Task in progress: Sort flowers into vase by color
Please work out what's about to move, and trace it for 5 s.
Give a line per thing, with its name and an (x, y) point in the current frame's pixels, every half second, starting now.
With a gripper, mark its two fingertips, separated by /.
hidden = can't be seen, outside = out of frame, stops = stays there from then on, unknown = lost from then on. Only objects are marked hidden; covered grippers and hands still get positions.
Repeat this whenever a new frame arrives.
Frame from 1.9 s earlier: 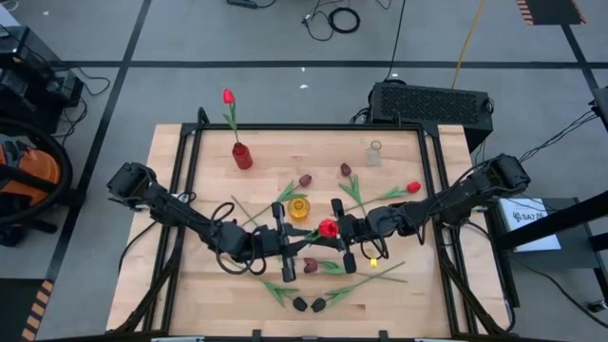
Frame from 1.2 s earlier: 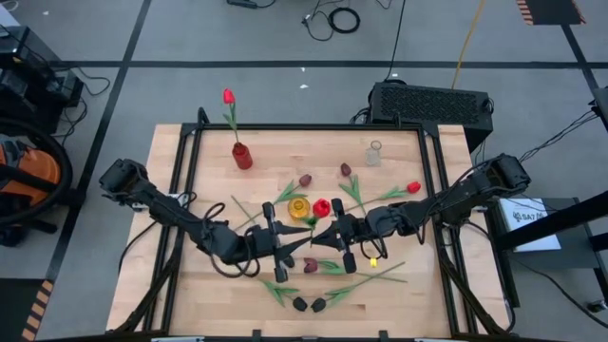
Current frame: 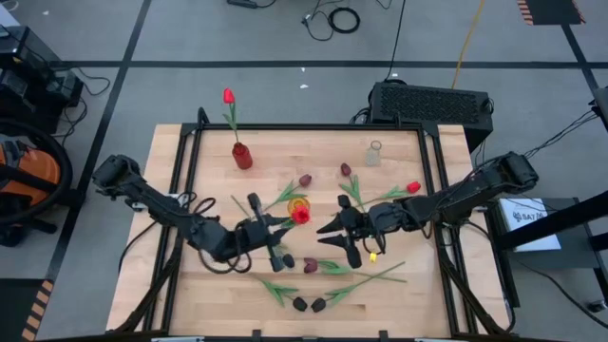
red tulip with open bloom: (295, 220) (237, 164) (211, 154) (211, 131) (213, 118) (217, 117) (223, 123) (228, 134) (230, 135) stops
robot's left gripper: (301, 217)/(301, 218) (250, 166)/(251, 166) (230, 153)/(230, 153) (225, 133)/(225, 134) (226, 127)/(226, 127) (225, 122)/(225, 122) (230, 128)/(230, 128) (231, 131)/(235, 134) (231, 143)/(240, 148) (242, 161)/(249, 168) (255, 184)/(257, 193)
robot's right gripper: (319, 240)/(318, 232) (339, 239)/(337, 229) (339, 239)/(337, 229) (338, 236)/(337, 226) (338, 236)/(337, 226) (338, 237)/(337, 226) (338, 237)/(337, 226) (339, 237)/(337, 226) (339, 237)/(338, 226) (339, 237)/(338, 227) (351, 234)/(351, 224)

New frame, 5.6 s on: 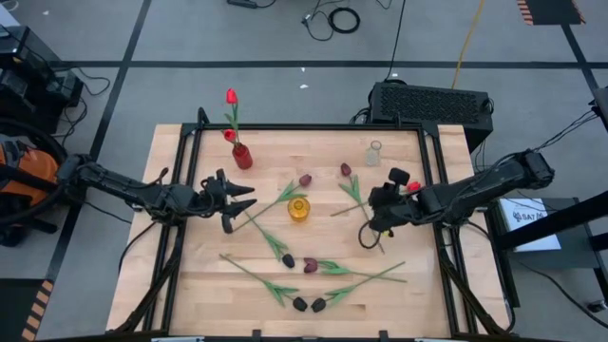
red tulip: (382, 198) (382, 198) (382, 198) (382, 198) (383, 201) (383, 201) (383, 201) (382, 203) (375, 208) (361, 215) (350, 219)
purple tulip: (360, 202) (360, 202) (360, 202) (360, 202) (360, 202) (360, 202) (360, 202) (360, 202) (353, 204) (346, 205) (342, 206)
robot's left gripper: (255, 190)/(257, 201) (258, 197)/(259, 208) (259, 197)/(260, 208) (259, 200)/(260, 211) (258, 201)/(260, 212) (258, 201)/(260, 212) (258, 201)/(260, 212) (259, 201)/(260, 212) (259, 201)/(260, 212) (259, 202)/(260, 213) (270, 206)/(270, 218)
robot's right gripper: (371, 197)/(374, 190) (370, 203)/(370, 198) (371, 200)/(372, 195) (371, 201)/(372, 201) (370, 207)/(371, 201) (368, 204)/(370, 195) (370, 205)/(371, 197) (370, 203)/(370, 202) (362, 205)/(362, 205) (348, 217)/(348, 217) (339, 227)/(339, 227)

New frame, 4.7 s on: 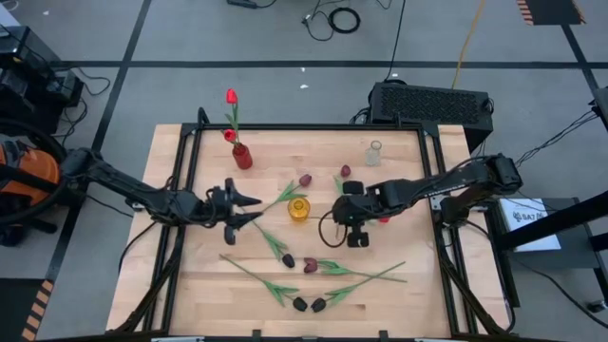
red tulip: (354, 218) (347, 220) (339, 223) (333, 223) (329, 223) (328, 229) (328, 231) (327, 234) (323, 235) (313, 226) (298, 209)
robot's left gripper: (262, 203)/(263, 214) (276, 211)/(276, 224) (280, 221)/(279, 234) (277, 224)/(276, 239) (297, 233)/(298, 248) (309, 236)/(311, 252) (310, 246)/(310, 255) (310, 250)/(310, 251) (313, 244)/(313, 245) (304, 235)/(304, 236) (284, 211)/(284, 212)
robot's right gripper: (341, 220)/(341, 220) (338, 235)/(338, 235) (331, 235)/(331, 235) (326, 219)/(326, 219) (326, 225)/(326, 225) (324, 233)/(324, 233) (323, 236)/(323, 236) (324, 236)/(324, 236) (328, 236)/(329, 230) (333, 226)/(338, 208) (331, 228)/(336, 211)

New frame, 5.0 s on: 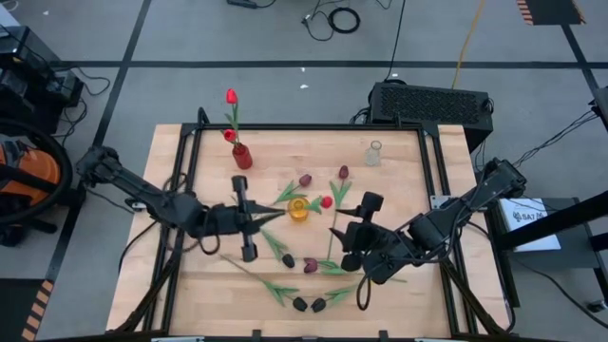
red tulip: (298, 209) (287, 202) (282, 205) (286, 204) (289, 202) (288, 205) (287, 208) (289, 208) (294, 211) (297, 217) (293, 216)
robot's left gripper: (284, 211)/(284, 212) (268, 219)/(269, 219) (264, 230)/(264, 230) (266, 239)/(266, 239) (270, 244)/(270, 244) (270, 249)/(270, 249) (270, 252)/(270, 252) (270, 252)/(270, 253) (272, 227)/(272, 236) (264, 202)/(269, 217) (277, 218)/(279, 233)
robot's right gripper: (331, 228)/(336, 211) (290, 250)/(291, 236) (299, 217)/(296, 208) (292, 216)/(286, 208) (288, 212)/(284, 206) (285, 209)/(284, 207) (286, 212)/(283, 208) (284, 212)/(284, 212) (289, 211)/(289, 211) (285, 232)/(285, 232) (290, 229)/(290, 229)

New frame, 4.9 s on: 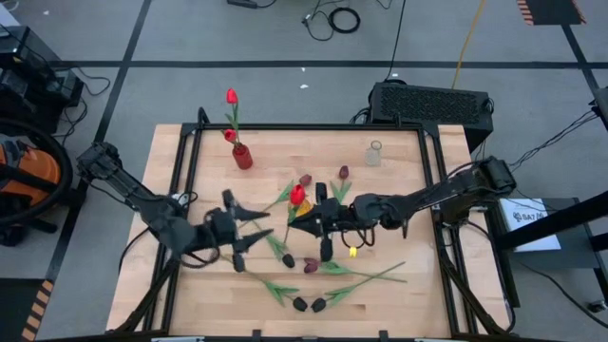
red tulip: (292, 214) (295, 224) (295, 223) (294, 225) (293, 227) (276, 224) (234, 174) (164, 122) (173, 114) (188, 112) (200, 105)
robot's left gripper: (271, 213)/(274, 228) (290, 229)/(291, 243) (296, 225)/(297, 239) (298, 230)/(298, 240) (297, 234)/(297, 235) (282, 229)/(282, 231) (255, 175)/(255, 176) (194, 124)/(194, 125) (187, 110)/(188, 111) (200, 107)/(201, 108) (214, 105)/(214, 106)
robot's right gripper: (289, 224)/(289, 224) (291, 231)/(291, 231) (291, 230)/(291, 230) (291, 230)/(291, 230) (291, 231)/(291, 229) (295, 235)/(296, 220) (303, 235)/(304, 219) (305, 236)/(305, 220) stops

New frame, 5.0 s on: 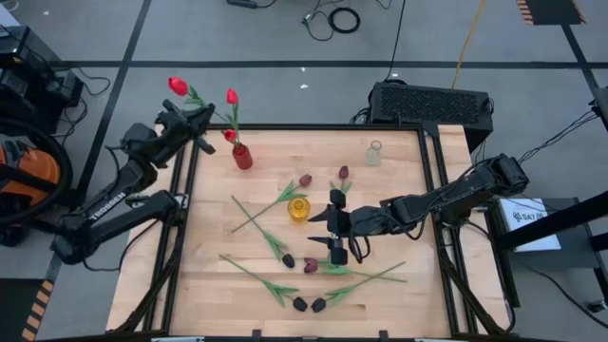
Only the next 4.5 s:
red tulip: (200, 105) (216, 107) (219, 110) (208, 109) (214, 113) (221, 114) (227, 117) (233, 120) stops
robot's left gripper: (214, 105)/(214, 106) (225, 111)/(225, 112) (228, 115)/(228, 116) (217, 113)/(218, 114) (224, 120)/(224, 121) (229, 123)/(229, 124) (226, 133)/(230, 137) (226, 157)/(231, 161) (231, 174)/(232, 181) (246, 191)/(246, 200)

